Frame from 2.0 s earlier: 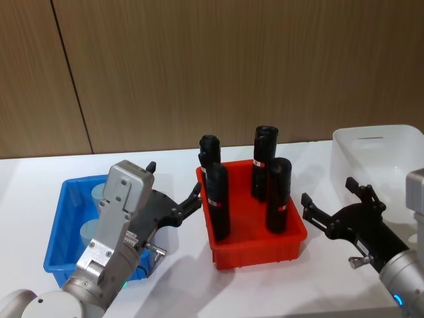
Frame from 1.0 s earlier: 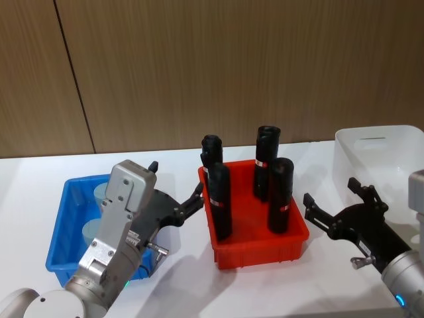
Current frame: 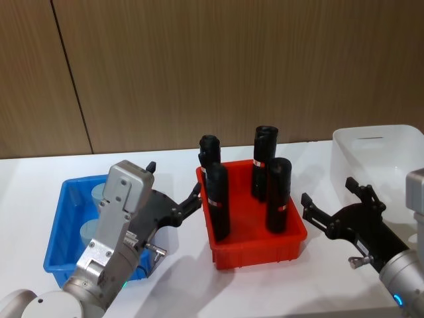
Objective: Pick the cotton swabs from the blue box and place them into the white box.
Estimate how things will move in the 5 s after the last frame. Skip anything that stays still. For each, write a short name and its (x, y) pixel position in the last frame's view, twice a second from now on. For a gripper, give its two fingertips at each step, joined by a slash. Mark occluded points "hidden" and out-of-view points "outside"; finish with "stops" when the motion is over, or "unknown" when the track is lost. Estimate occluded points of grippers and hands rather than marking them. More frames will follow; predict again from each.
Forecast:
robot's left gripper: (152, 169)/(196, 189) (152, 169)/(196, 189) (134, 173)/(176, 191) (112, 180)/(153, 192) (105, 191)/(144, 197) (93, 205)/(133, 206) (87, 224)/(126, 222) (81, 228)/(120, 227) (79, 211)/(119, 213) (82, 194)/(123, 199) (81, 208)/(121, 211)

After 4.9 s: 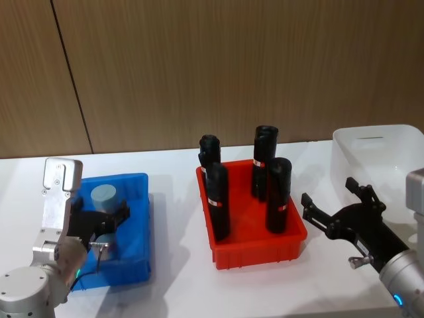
cotton swab jar with blue lid: (103, 238) (103, 238) (103, 238) (103, 238) (107, 233) (120, 209) (143, 190) (174, 180) (206, 174) (222, 171) (227, 170)
robot's left gripper: (82, 206)/(122, 208) (80, 218)/(119, 219) (88, 220)/(126, 223) (88, 228)/(125, 230) (93, 224)/(119, 226) (106, 197)/(132, 203) (133, 173)/(158, 183) (166, 163)/(189, 175) (202, 156)/(222, 168) (218, 152)/(237, 164) (222, 151)/(241, 163)
robot's right gripper: (305, 196)/(347, 180) (305, 196)/(347, 180) (305, 196)/(347, 180) (305, 196)/(347, 180) (305, 196)/(347, 180) (305, 196)/(347, 180) (305, 196)/(347, 180) (305, 196)/(347, 180) (305, 196)/(347, 180) (304, 196)/(347, 181) (292, 202)/(332, 182)

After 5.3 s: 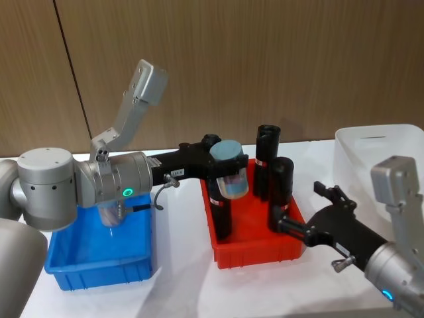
cotton swab jar with blue lid: (230, 169) (229, 169) (229, 169) (229, 169) (230, 168) (233, 167) (234, 164) (236, 162) (239, 161) (241, 159) (249, 158)
robot's right gripper: (275, 208)/(313, 184) (255, 213)/(290, 189) (241, 209)/(275, 187) (233, 201)/(266, 180) (225, 196)/(259, 175) (220, 189)/(252, 169) (222, 180)/(245, 168) (224, 177)/(246, 165) (223, 175)/(245, 163) (224, 172)/(247, 161) (234, 173)/(257, 163)

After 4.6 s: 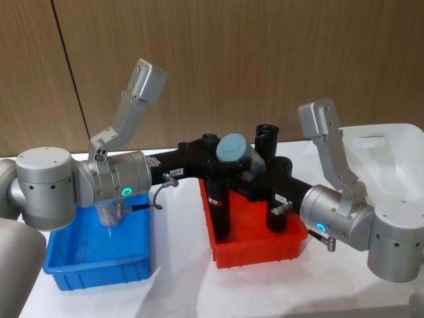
cotton swab jar with blue lid: (242, 158) (251, 158) (260, 157) (276, 151) (299, 143) (336, 135) (374, 135) (383, 138) (385, 142) (387, 143) (388, 156)
robot's right gripper: (226, 172)/(248, 161) (236, 173)/(259, 163) (246, 169)/(269, 162) (257, 162)/(280, 156) (283, 150)/(307, 146) (322, 141)/(346, 140) (357, 140)/(382, 141) (367, 144)/(394, 146) (361, 141)/(398, 143) (363, 143)/(401, 144) (365, 162)/(403, 161)

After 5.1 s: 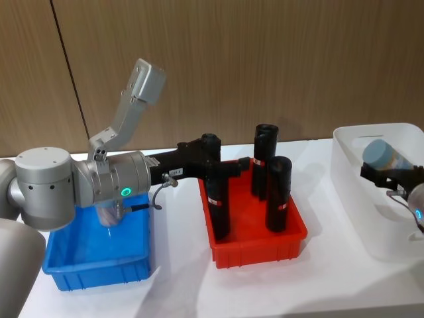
cotton swab jar with blue lid: (388, 160) (394, 158) (401, 141) (400, 136) (399, 133) (396, 128) (374, 161) (365, 177) stops
robot's right gripper: (365, 165)/(403, 164) (370, 163)/(409, 162) (376, 145)/(416, 144) (378, 143)/(418, 140) (382, 142)/(415, 138) (392, 141)/(406, 139) (399, 141)/(401, 140) (399, 141)/(401, 140) (391, 140)/(407, 138) (381, 142)/(417, 137) (378, 142)/(420, 137)

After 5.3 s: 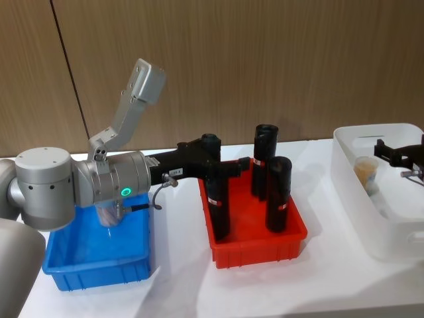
robot's left gripper: (219, 148)/(246, 166) (219, 148)/(246, 166) (218, 148)/(246, 167) (204, 156)/(235, 176) (188, 161)/(222, 183) (172, 164)/(210, 186) (157, 168)/(199, 189) (152, 169)/(196, 189) stops
robot's right gripper: (378, 142)/(420, 137) (378, 142)/(420, 137) (378, 143)/(419, 138) (358, 154)/(399, 147) (332, 172)/(374, 161) (309, 191)/(351, 177) (305, 196)/(347, 180) (305, 196)/(347, 180) (305, 196)/(347, 180) (301, 196)/(342, 180) (290, 192)/(326, 175)

